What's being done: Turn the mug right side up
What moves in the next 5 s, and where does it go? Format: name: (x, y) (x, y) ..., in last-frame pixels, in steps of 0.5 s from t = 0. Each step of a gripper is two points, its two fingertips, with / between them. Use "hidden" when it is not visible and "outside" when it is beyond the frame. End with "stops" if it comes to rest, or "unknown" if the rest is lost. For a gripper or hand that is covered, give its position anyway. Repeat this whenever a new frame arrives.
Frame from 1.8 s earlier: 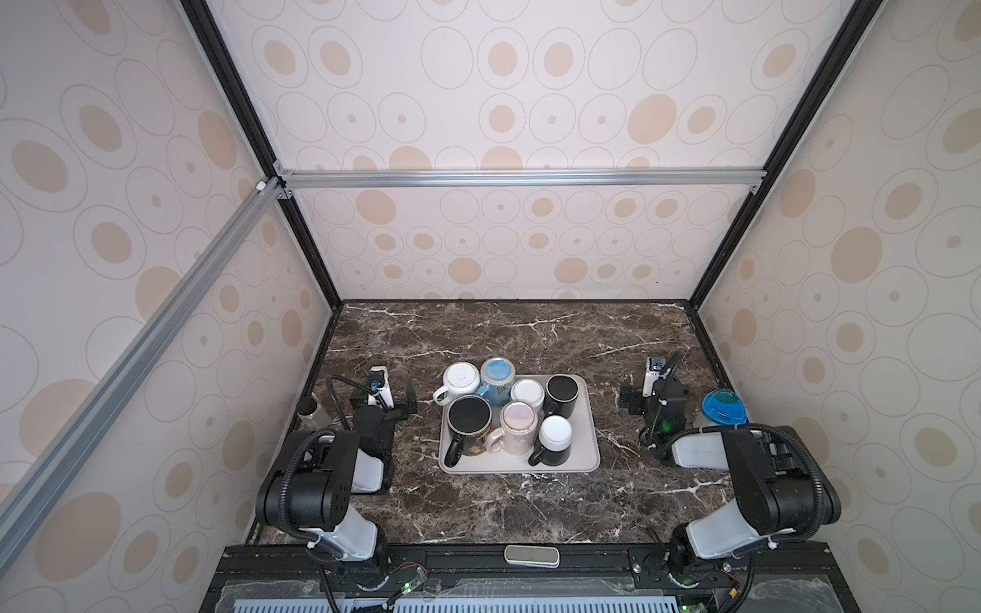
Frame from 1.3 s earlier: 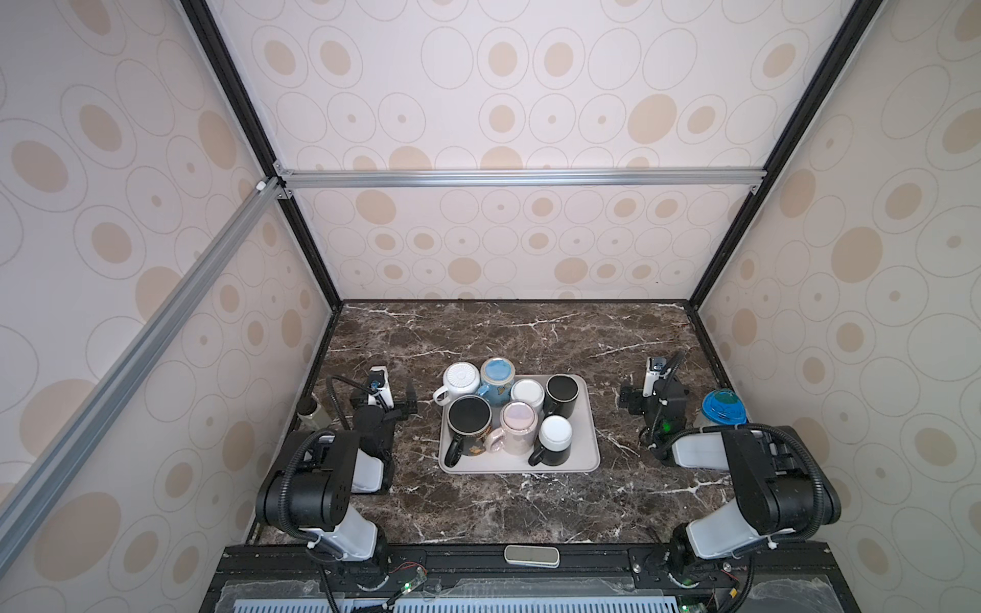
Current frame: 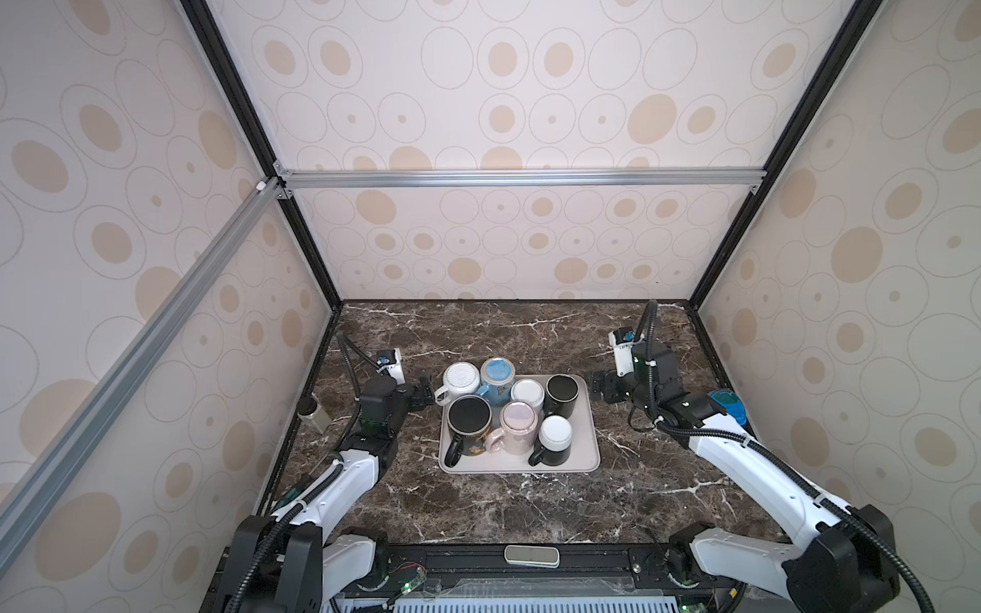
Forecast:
black skull mug with red interior: (469, 426) (469, 426) (469, 426) (469, 426) (469, 426) (469, 426) (469, 425) (465, 423) (467, 413) (501, 390) (518, 368)
robot's left gripper: (395, 376)/(430, 372) (419, 379)/(444, 378) (435, 406)/(464, 409) (441, 440)/(468, 442) (443, 450)/(467, 452) (449, 446)/(467, 449) (452, 447)/(463, 450) (452, 445)/(459, 447) (449, 439)/(457, 441) (492, 413)/(498, 416) (505, 386)/(510, 388)
robot's right gripper: (586, 372)/(622, 365) (586, 385)/(619, 378) (588, 389)/(618, 384) (586, 394)/(614, 390) (582, 398)/(609, 394) (580, 402)/(607, 399) (582, 402)/(607, 399) (580, 404)/(603, 401) (571, 410)/(592, 406) (560, 399)/(576, 394) (565, 403)/(574, 396)

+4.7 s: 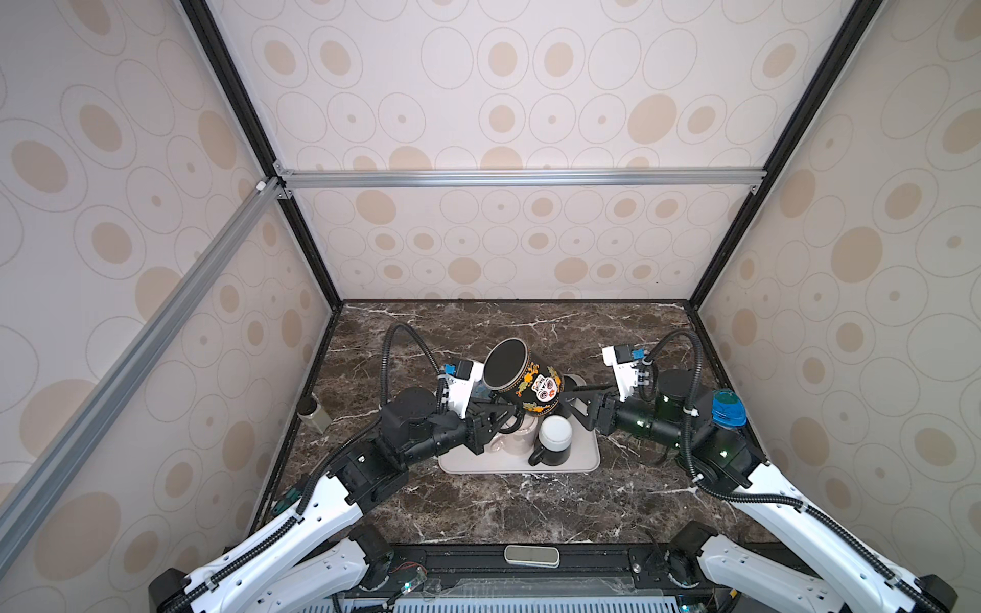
black skull mug with red interior: (523, 379) (515, 361) (509, 351) (507, 349) (509, 349) (508, 343) (509, 339) (516, 340) (523, 341) (528, 346) (550, 342)
robot's left gripper: (507, 404)/(513, 408) (505, 381)/(508, 383) (506, 382)/(506, 383) (505, 380)/(504, 381) (509, 380)/(509, 381) (514, 379)/(514, 379) (518, 372)/(517, 372) (520, 373)/(519, 374) (518, 378)/(514, 386) (490, 368)/(499, 373) (497, 367)/(499, 371)
robot's right gripper: (560, 397)/(572, 391) (558, 404)/(565, 399) (539, 392)/(543, 390) (529, 397)/(531, 393) (523, 389)/(524, 386) (518, 383)/(519, 383) (511, 373)/(512, 373) (511, 374)/(512, 374) (518, 381)/(520, 380) (531, 376)/(534, 375) (546, 371)/(550, 371)

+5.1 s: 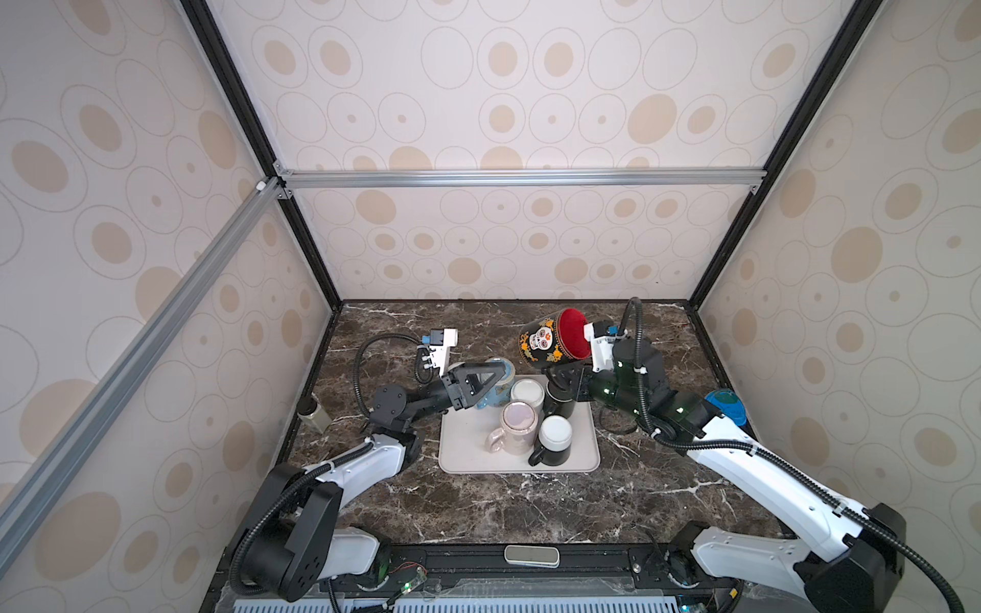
black skull mug with red interior: (555, 340) (599, 316) (610, 328) (617, 338) (623, 341) stops
robot's left gripper: (503, 365)/(501, 370) (486, 343)/(505, 347) (439, 363)/(475, 361) (434, 368)/(471, 368) (438, 372)/(474, 372) (439, 374)/(475, 374) (440, 375)/(475, 375) (448, 394)/(481, 396) (469, 427)/(495, 435) (479, 429)/(506, 440) (488, 431)/(508, 441)
robot's right gripper: (556, 366)/(560, 366) (600, 340)/(606, 341) (616, 350)/(621, 351) (615, 357)/(621, 357) (624, 357)/(630, 357) (623, 364)/(629, 364) (620, 353)/(641, 357) (587, 378)/(606, 376) (582, 412)/(601, 408) stops

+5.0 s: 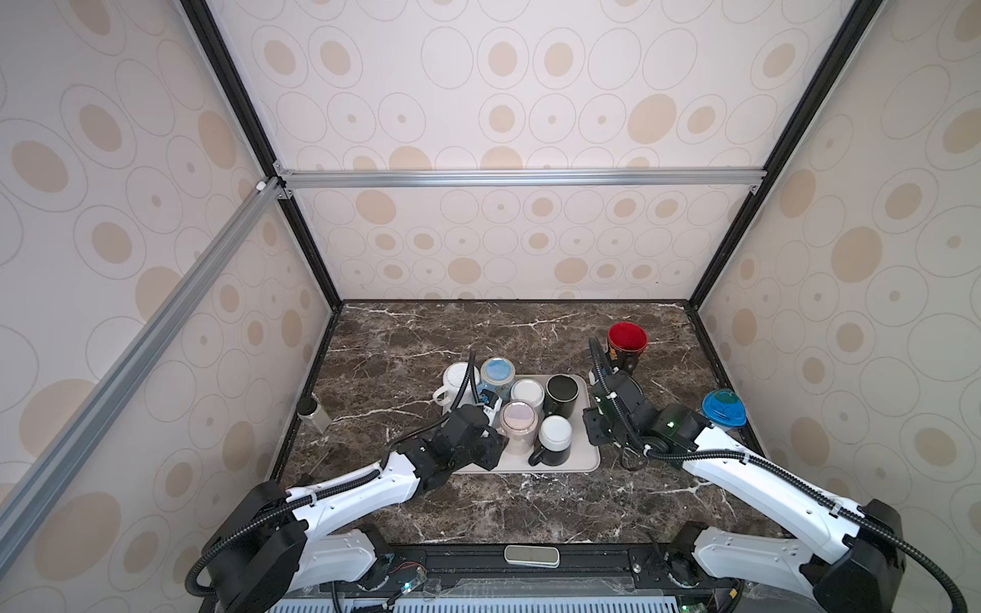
pink mug: (517, 428) (517, 428) (517, 427) (518, 425) (517, 422) (514, 419) (512, 417) (512, 401) (516, 373) (517, 359) (517, 358)
robot's left gripper: (488, 432)/(508, 441) (487, 435)/(507, 444) (489, 433)/(507, 443) (491, 434)/(507, 443) (494, 434)/(505, 440) (496, 432)/(503, 436) (492, 432)/(499, 437) (491, 420)/(498, 424) (495, 383)/(500, 386) (507, 384)/(506, 384) (506, 383)/(505, 383)
robot's right gripper: (582, 417)/(601, 414) (581, 417)/(600, 414) (579, 419)/(598, 415) (581, 418)/(599, 415) (577, 422)/(592, 420) (571, 421)/(583, 419) (570, 421)/(581, 419) (568, 417)/(578, 416) (549, 421)/(559, 417) (529, 406)/(537, 403) (524, 396)/(530, 394)

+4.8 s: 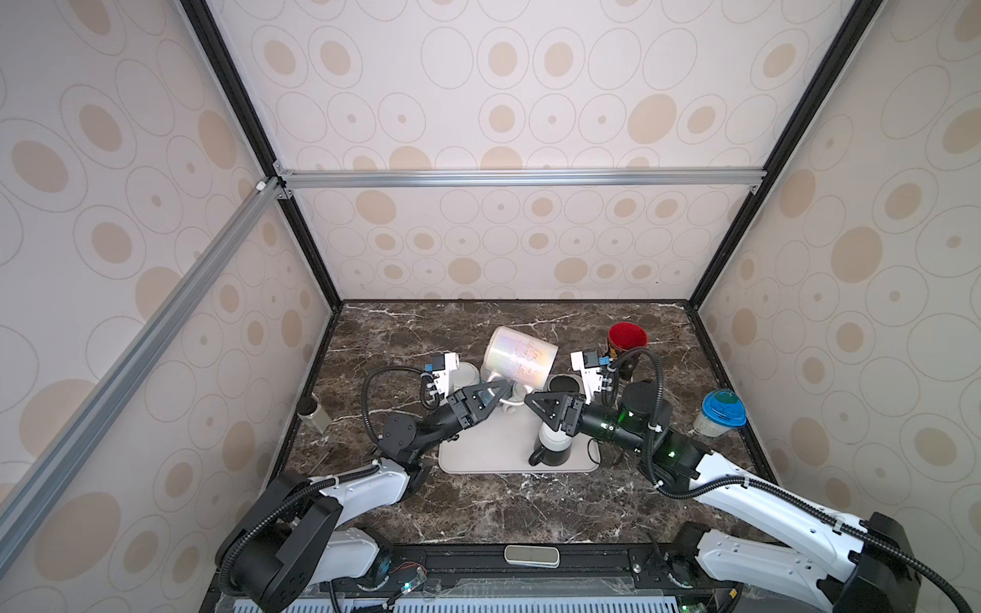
pink mug: (518, 359) (517, 357) (512, 352) (512, 348) (513, 348) (519, 348) (534, 335) (564, 316) (574, 320) (583, 324) (589, 331)
robot's left gripper: (507, 383)/(506, 383) (506, 384)/(505, 383) (506, 381)/(504, 381) (510, 381)/(509, 381) (513, 383)/(512, 383) (487, 384)/(505, 391) (465, 395)/(498, 404) (467, 401)/(499, 410) (468, 409)/(500, 417) stops
robot's right gripper: (526, 399)/(532, 397) (521, 392)/(526, 391) (517, 383)/(521, 383) (517, 375)/(519, 375) (517, 373)/(518, 373) (525, 373)/(527, 373) (539, 352)/(545, 351) (573, 324)/(581, 324) (582, 329)/(589, 329) (591, 326)/(597, 326) (590, 334)/(597, 334)

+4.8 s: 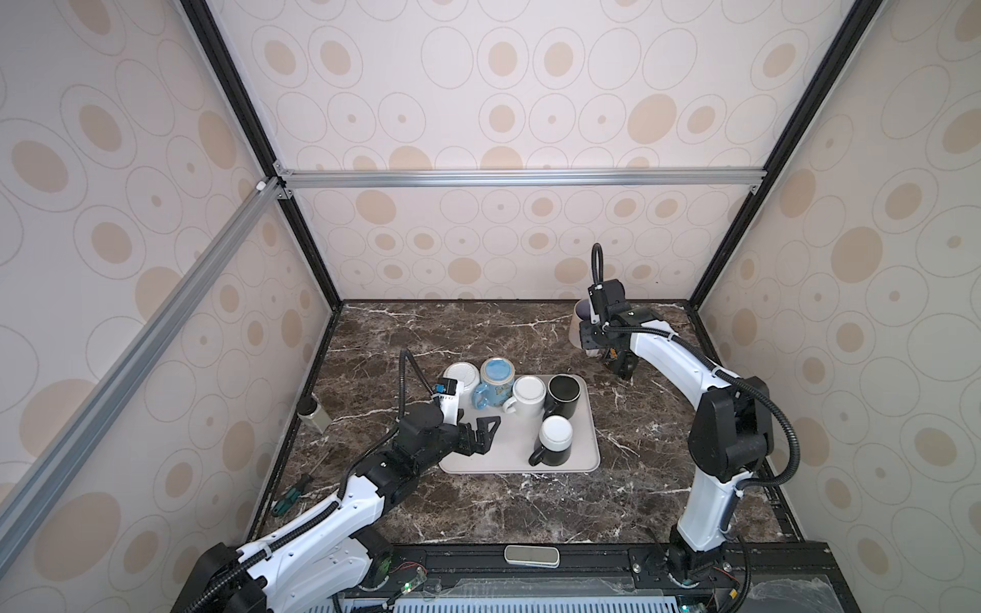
pink mug: (589, 326) (590, 337) (589, 345) stops
robot's left gripper: (464, 412)/(499, 420) (463, 410)/(498, 418) (462, 412)/(497, 420) (461, 412)/(496, 419) (458, 413)/(493, 421) (457, 413)/(492, 421) (449, 414)/(485, 420) (434, 375)/(466, 377) (434, 376)/(464, 380) (434, 386)/(462, 389) (442, 389)/(463, 391)
robot's right gripper: (589, 332)/(596, 332) (591, 338)/(598, 338) (590, 349)/(597, 349) (589, 353)/(595, 353) (586, 352)/(597, 352) (586, 339)/(604, 340) (579, 333)/(601, 330) (567, 363)/(586, 359) (567, 366)/(585, 362) (567, 372)/(585, 368) (568, 375)/(585, 371)

